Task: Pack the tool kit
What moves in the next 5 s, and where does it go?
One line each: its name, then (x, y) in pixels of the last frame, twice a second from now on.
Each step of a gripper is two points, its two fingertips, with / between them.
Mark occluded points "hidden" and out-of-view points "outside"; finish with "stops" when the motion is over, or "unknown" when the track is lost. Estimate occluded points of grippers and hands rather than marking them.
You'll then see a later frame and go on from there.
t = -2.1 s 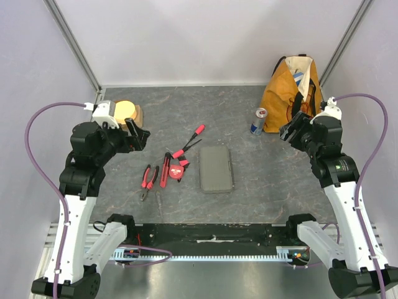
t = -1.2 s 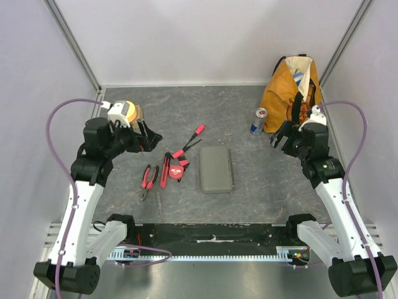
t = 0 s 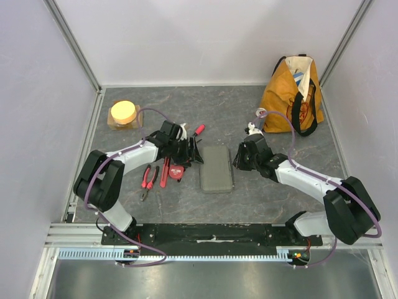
robot's right gripper: (233, 163)/(235, 163) (230, 164)/(232, 164) (228, 163)/(228, 163) (251, 169)/(251, 169) (233, 159)/(245, 160) (225, 164)/(232, 164) (226, 161)/(235, 161) (227, 164)/(231, 164) (228, 163)/(231, 163) (233, 163)/(237, 163) (229, 161)/(238, 163)

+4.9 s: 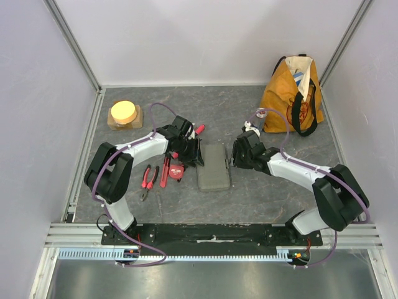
grey plastic tool case: (214, 168) (214, 168) (214, 168) (214, 168) (214, 168) (214, 168) (214, 168) (214, 168) (214, 168) (213, 167) (221, 160)
robot's left gripper: (196, 166)/(203, 165) (196, 166)/(203, 165) (196, 166)/(203, 165) (196, 166)/(203, 165) (196, 166)/(203, 165) (196, 165)/(202, 164) (196, 165)/(202, 164) (196, 165)/(202, 164) (196, 165)/(202, 164) (194, 165)/(202, 164) (202, 147)/(213, 146)
robot's right gripper: (230, 163)/(238, 164) (230, 162)/(235, 163) (228, 162)/(229, 162) (238, 163)/(240, 163) (231, 158)/(240, 158) (229, 162)/(234, 162) (231, 161)/(236, 161) (229, 161)/(235, 161) (229, 162)/(233, 162) (229, 163)/(229, 163) (234, 148)/(234, 148)

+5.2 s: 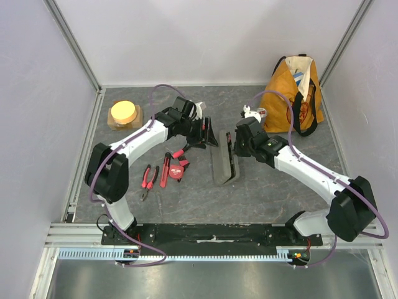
grey plastic tool case: (225, 158) (225, 160) (227, 165) (232, 164) stops
red and black pliers: (148, 182) (148, 182) (148, 182) (148, 182) (148, 182) (148, 182) (149, 182) (149, 181) (149, 173) (168, 149) (197, 153)
red and black electrical tape roll: (229, 138) (232, 139) (249, 149) (253, 148) (253, 148) hidden hidden hidden hidden hidden hidden
robot's left gripper: (206, 147)/(217, 145) (207, 150)/(218, 148) (193, 165)/(206, 164) (184, 154)/(200, 153) (155, 156)/(171, 153) (141, 178)/(149, 175) (143, 180)/(149, 178) (145, 178)/(151, 176) (142, 171)/(142, 171) (167, 145)/(167, 145) (196, 151)/(196, 151)
robot's right gripper: (235, 149)/(235, 149) (237, 149)/(237, 149) (259, 161)/(259, 161) (257, 151)/(274, 152) (238, 142)/(253, 141) (220, 153)/(228, 152) (218, 151)/(225, 149) (219, 152)/(227, 151) (220, 153)/(228, 152) (217, 151)/(223, 150) (214, 148)/(216, 147)

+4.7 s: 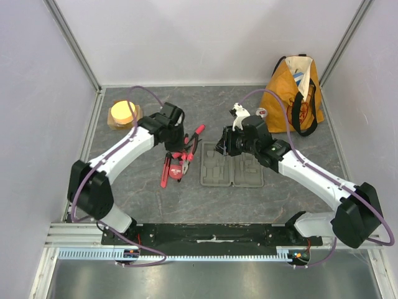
red and black pliers: (188, 154) (206, 153) (208, 155) (208, 158) (209, 161) (210, 162) (211, 167) (211, 170) (212, 170) (213, 169) (209, 168)
robot's left gripper: (185, 150)/(185, 150) (203, 150)/(203, 150) (206, 153)/(206, 153) (206, 155)/(206, 155) (206, 159)/(206, 159) (207, 161)/(207, 161) (208, 164)/(208, 164) (204, 169)/(212, 167) (203, 162)/(208, 160) (197, 160)/(202, 159) (196, 162)/(201, 160)
robot's right gripper: (214, 149)/(219, 147) (212, 151)/(212, 151) (214, 149)/(214, 149) (222, 154)/(223, 154) (223, 154)/(223, 154) (223, 155)/(223, 155) (220, 159)/(225, 159) (216, 162)/(221, 162) (216, 164)/(217, 164) (217, 162)/(217, 162) (213, 160)/(213, 160)

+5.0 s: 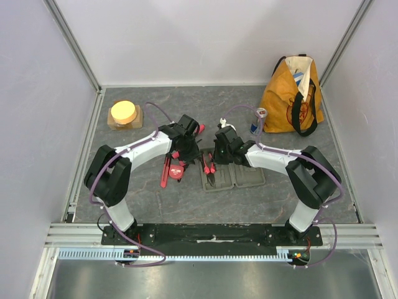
robot's left gripper: (196, 162)/(201, 160) (198, 162)/(203, 160) (201, 163)/(201, 163) (201, 163)/(201, 163) (200, 163)/(200, 163) (194, 154)/(197, 153) (192, 160)/(199, 158) (199, 159)/(203, 158) (203, 156)/(205, 156) (202, 156)/(204, 155) (196, 152)/(203, 152)
robot's right gripper: (213, 160)/(213, 160) (213, 160)/(213, 160) (212, 161)/(212, 161) (212, 161)/(212, 161) (211, 161)/(211, 161) (208, 157)/(214, 156) (222, 155)/(230, 156) (226, 154)/(235, 155) (219, 160)/(220, 160) (216, 159)/(216, 159) (218, 153)/(218, 153)

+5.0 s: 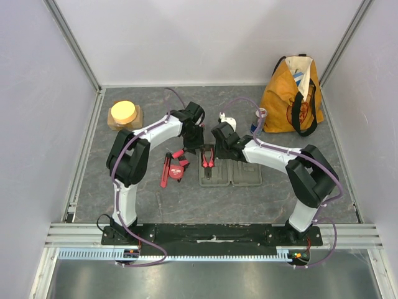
red utility knife: (165, 170) (165, 170) (165, 170) (165, 170) (164, 169) (165, 158) (191, 158) (225, 163) (230, 164) (232, 165) (233, 166)
robot's left gripper: (196, 153)/(203, 152) (182, 139)/(189, 139) (165, 153)/(173, 153) (163, 162)/(171, 161) (166, 163)/(166, 163) (163, 142)/(164, 142) (190, 148)/(191, 148) (228, 154)/(228, 154) (235, 161)/(236, 161) (233, 160)/(234, 160) (230, 159)/(235, 158)
robot's right gripper: (219, 154)/(219, 154) (217, 153)/(217, 153) (216, 152)/(217, 152) (215, 152)/(217, 152) (224, 153)/(225, 153) (260, 158)/(265, 160) (271, 173)/(272, 173) (260, 176)/(261, 176) stops

